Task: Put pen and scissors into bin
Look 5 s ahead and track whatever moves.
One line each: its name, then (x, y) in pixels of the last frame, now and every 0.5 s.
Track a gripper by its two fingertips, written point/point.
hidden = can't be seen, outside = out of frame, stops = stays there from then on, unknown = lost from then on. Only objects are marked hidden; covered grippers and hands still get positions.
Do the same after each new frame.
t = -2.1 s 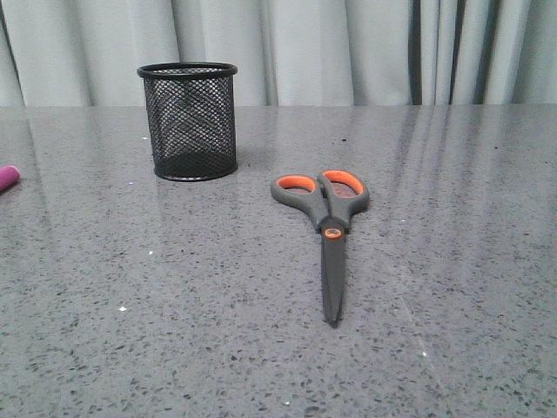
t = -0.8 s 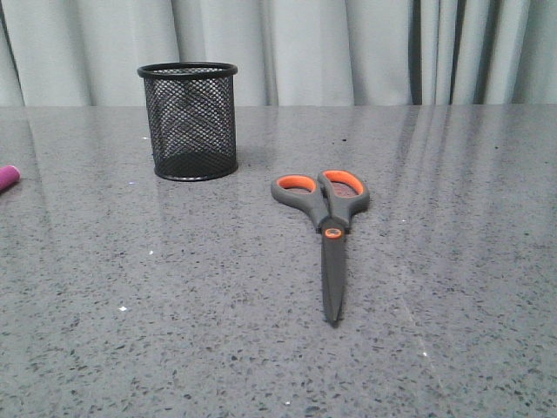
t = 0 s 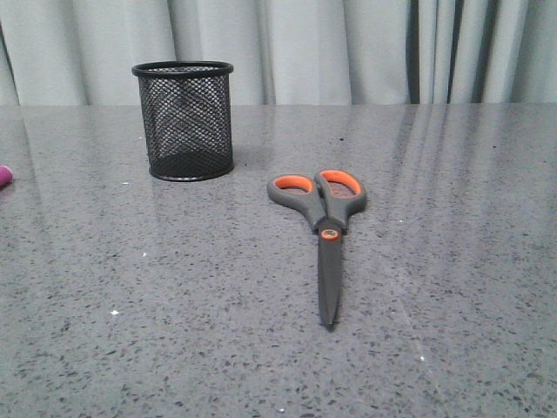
pink pen: (7, 178) (7, 178) (7, 178) (7, 178) (9, 179) (19, 185) hidden hidden (155, 14) (161, 19) (171, 29)
left gripper: outside outside outside outside (0, 204)/(0, 188) (1, 200)/(0, 186) outside outside outside (165, 5)/(158, 4) (182, 19)/(172, 16)

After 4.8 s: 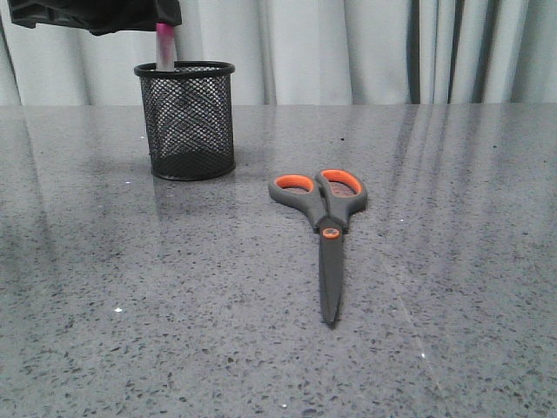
pink pen: (164, 28) (182, 30) (191, 103) stops
grey and orange scissors: (328, 223) (328, 223) (328, 223) (328, 223) (328, 223) (328, 223) (327, 223) (326, 223) (326, 222) (326, 219) (339, 96)
left gripper: (176, 19)/(165, 16) (192, 18)/(182, 16) (212, 30)/(186, 28) outside outside outside outside outside outside outside outside
right gripper: outside outside outside outside outside outside (300, 205)/(366, 204) (289, 227)/(355, 227) (307, 227)/(352, 226) (306, 225)/(347, 222) outside

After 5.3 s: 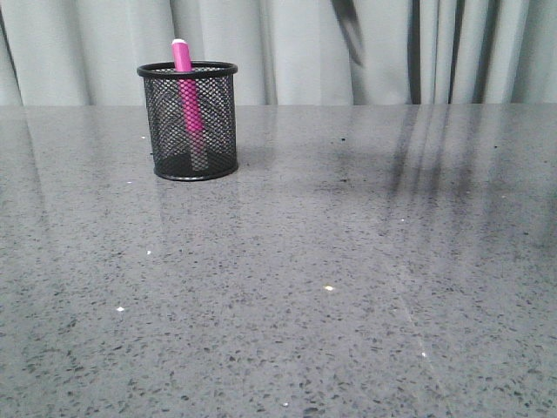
pink pen: (190, 104) (190, 104) (190, 104) (190, 104) (191, 105) (197, 105) (198, 105) (198, 105) (198, 104) (200, 104) (205, 104)
grey and orange scissors: (347, 22) (283, 22) (219, 22) (167, 22) (169, 27) (173, 37) (175, 56) (176, 68) (164, 72) (164, 75) (176, 76)
right gripper: outside outside outside outside outside (152, 10)/(167, 12) (147, 28)/(164, 30) (144, 38)/(162, 42) (139, 33)/(162, 41) outside outside

